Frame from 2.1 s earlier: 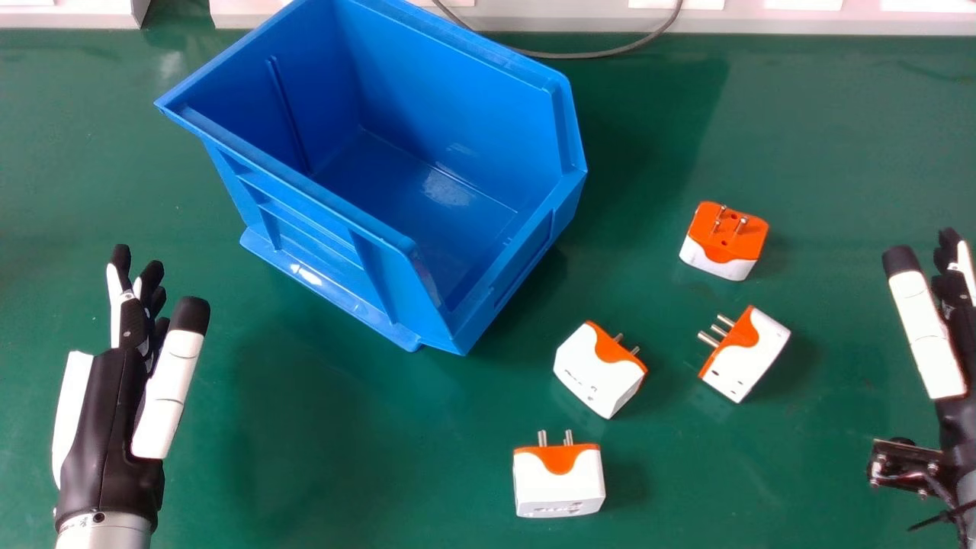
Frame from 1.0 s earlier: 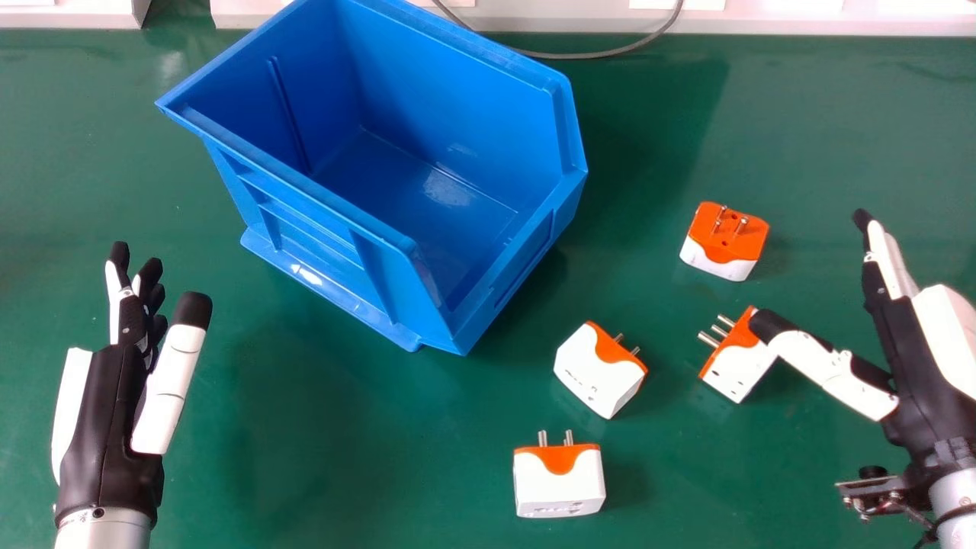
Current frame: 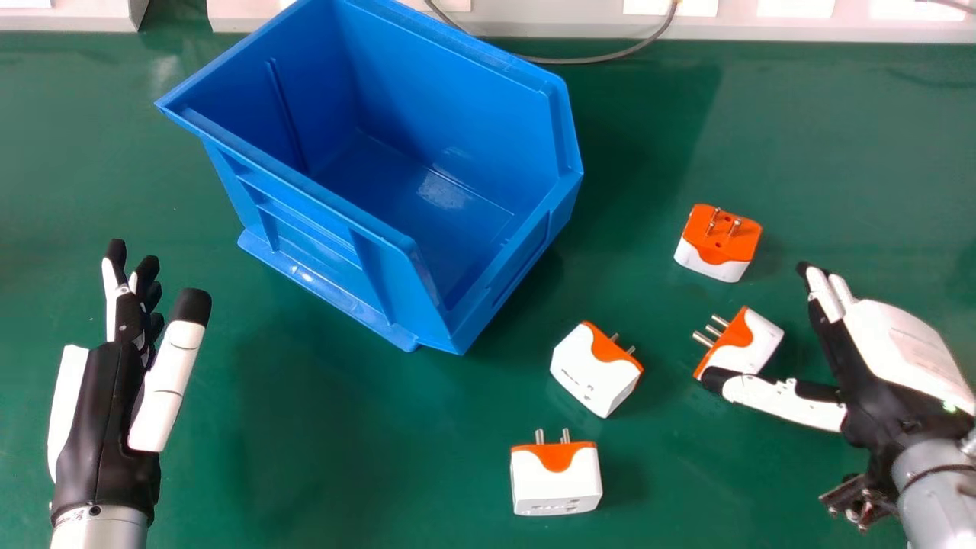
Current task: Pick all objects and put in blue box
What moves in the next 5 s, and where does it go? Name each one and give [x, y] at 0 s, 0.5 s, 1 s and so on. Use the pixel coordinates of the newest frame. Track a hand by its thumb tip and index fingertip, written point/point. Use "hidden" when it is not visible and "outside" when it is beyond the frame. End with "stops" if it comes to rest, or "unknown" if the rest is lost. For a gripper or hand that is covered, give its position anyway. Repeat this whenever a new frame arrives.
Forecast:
white and orange plug adapter: [743, 354] [743, 354] [740, 353] [734, 353] [727, 355] [728, 368] [742, 361] [735, 337] [638, 270] [540, 202] [457, 150]
left robot hand: [195, 296]/[117, 244] [190, 290]/[112, 239] [184, 289]/[110, 238] [180, 290]/[107, 239] [180, 291]/[107, 238] [177, 289]/[108, 235] [182, 284]/[113, 231] [188, 280]/[118, 227] stops
right robot hand: [709, 377]/[802, 268] [698, 373]/[789, 258] [694, 381]/[779, 260] [697, 395]/[764, 275] [702, 409]/[740, 295] [709, 423]/[734, 318] [721, 416]/[748, 313] [713, 394]/[742, 288] [628, 327]/[639, 218] [543, 260]/[535, 148] [470, 206]/[449, 92]

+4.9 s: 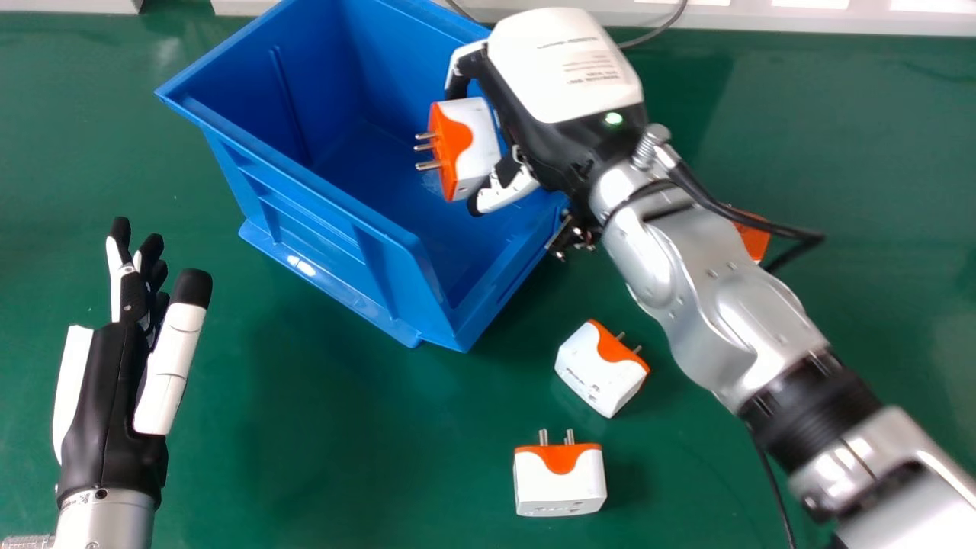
white and orange plug adapter: [462, 148] [436, 158] [410, 169] [387, 167] [375, 156] stops
right robot hand: [474, 206]/[453, 92] [453, 208]/[431, 92] [431, 211]/[409, 93] [404, 207]/[389, 53] [420, 226]/[434, 31] [494, 281]/[550, 96] [542, 338]/[617, 170] [551, 399]/[611, 256] [560, 418]/[616, 296] [557, 412]/[604, 291] [549, 401]/[589, 302]

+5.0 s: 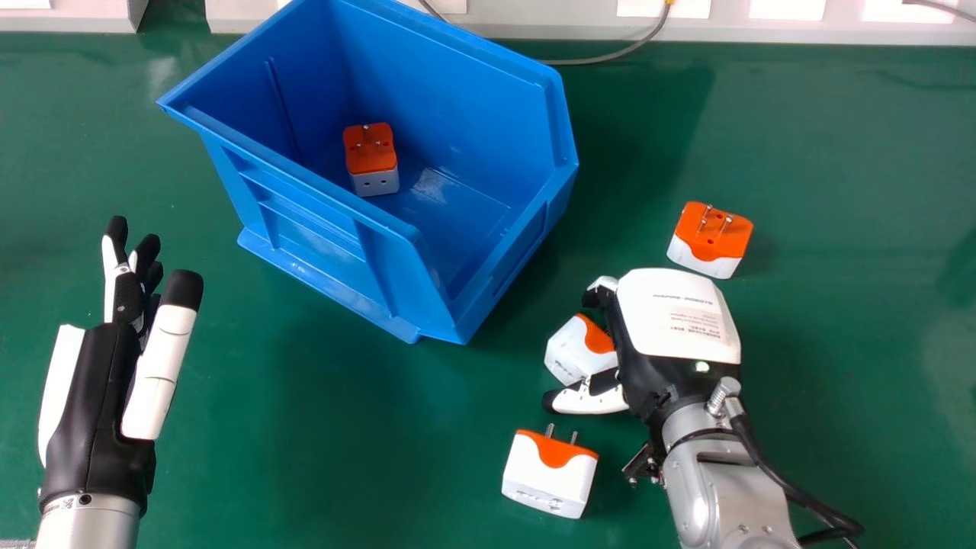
white and orange plug adapter: [375, 156] [375, 156] [375, 156] [375, 156] [375, 156] [375, 156] [375, 156] [371, 153] [361, 147] stops
white and orange plug adapter: [587, 355] [588, 324] [588, 293] [544, 199] [475, 120] [446, 124] [442, 158] [435, 181] [424, 188] stops
right robot hand: [549, 401]/[589, 302] [552, 370]/[585, 272] [555, 339]/[582, 242] [511, 251]/[533, 142] [445, 176]/[456, 59] [422, 175]/[425, 70] [424, 203]/[420, 114] [427, 219]/[431, 124] [430, 216]/[464, 84] [457, 243]/[516, 82] [503, 357]/[571, 189]

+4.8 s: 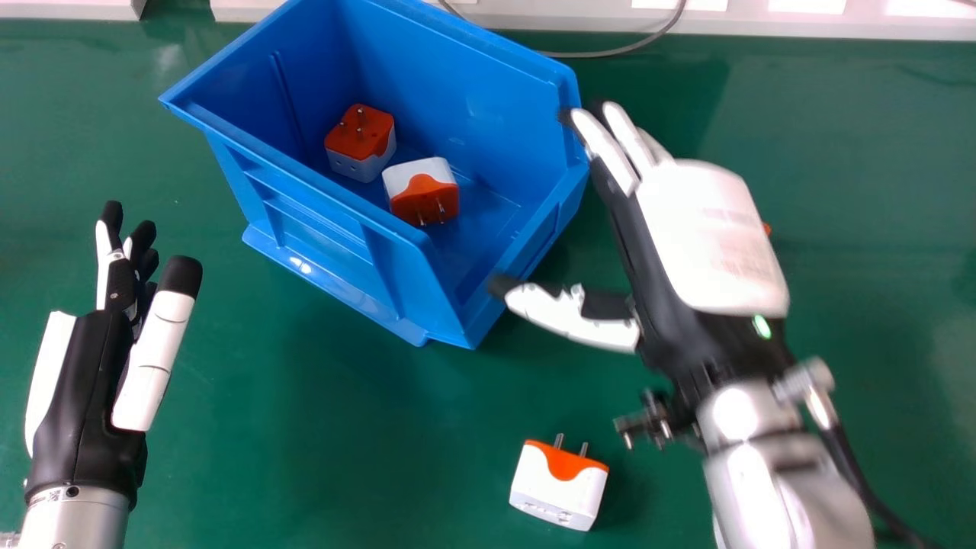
white and orange plug adapter: [555, 483] [555, 483] [555, 483] [555, 483] [556, 475] [557, 468] [558, 469] [599, 442] [615, 312] [562, 177] [496, 142]
right robot hand: [496, 285]/[566, 116] [514, 465]/[580, 299] [508, 528]/[566, 355] [518, 547]/[563, 390] [528, 528]/[558, 382] [536, 513]/[549, 390] [538, 516]/[540, 421] [577, 490]/[584, 394] [583, 360]/[599, 261] [529, 228]/[544, 122] [472, 195]/[479, 90]

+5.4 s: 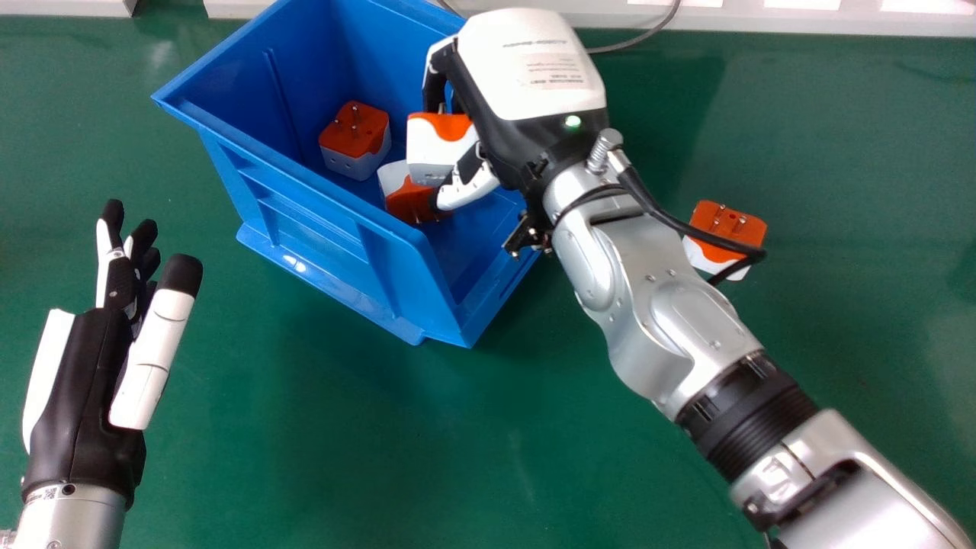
white and orange plug adapter: [418, 192] [418, 192] [418, 192] [443, 204] [467, 199] [473, 191] stops
white and orange plug adapter: [448, 149] [418, 159] [418, 147] [408, 151] [401, 158] stops
left robot hand: [185, 262]/[114, 206] [185, 268]/[113, 212] [187, 268]/[117, 211] [191, 264]/[120, 208] [189, 262]/[118, 206] [182, 264]/[110, 209] [179, 263]/[107, 209] [180, 259]/[108, 206] [179, 263]/[109, 209] [174, 267]/[103, 212] [168, 268]/[94, 210]
right robot hand: [433, 201]/[432, 102] [415, 210]/[403, 113] [415, 199]/[404, 100] [374, 171]/[396, 41] [373, 160]/[425, 11] [453, 197]/[536, 56] [559, 234]/[654, 110] [668, 261]/[755, 157] [683, 274]/[740, 174] [686, 290]/[727, 192] [693, 294]/[732, 201]

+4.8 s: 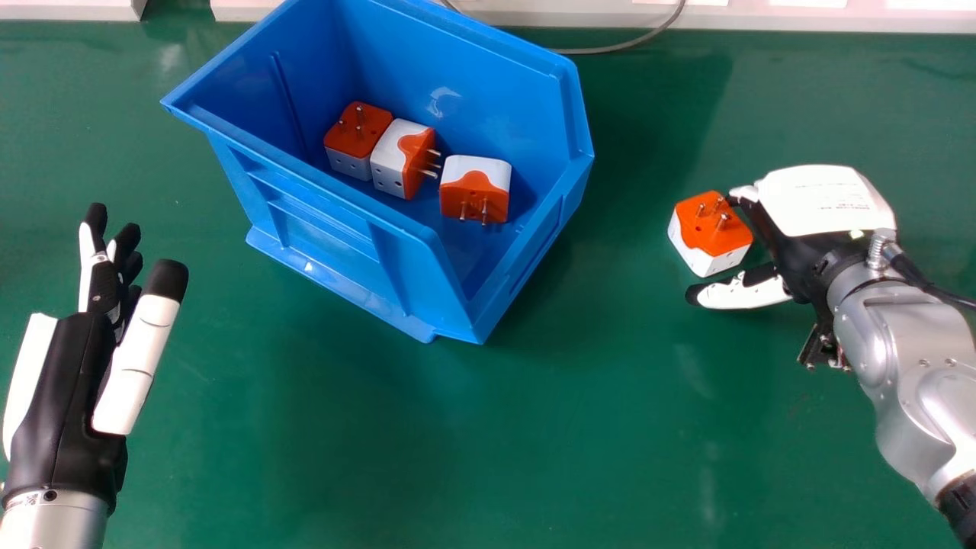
left robot hand: [171, 267]/[98, 209] [163, 270]/[88, 210] [165, 264]/[90, 204] [166, 258]/[92, 198] [163, 262]/[90, 203] [163, 261]/[88, 201] [168, 253]/[93, 198] [174, 246]/[98, 192] [171, 248]/[94, 195] [169, 252]/[92, 198] [166, 255]/[92, 201]
right robot hand: [691, 294]/[730, 198] [697, 293]/[735, 204] [679, 281]/[724, 197] [651, 258]/[703, 185] [677, 256]/[706, 191] [676, 261]/[689, 194] [680, 244]/[691, 174] [694, 230]/[702, 154] [709, 251]/[718, 179] [682, 261]/[720, 156] [651, 267]/[718, 127]

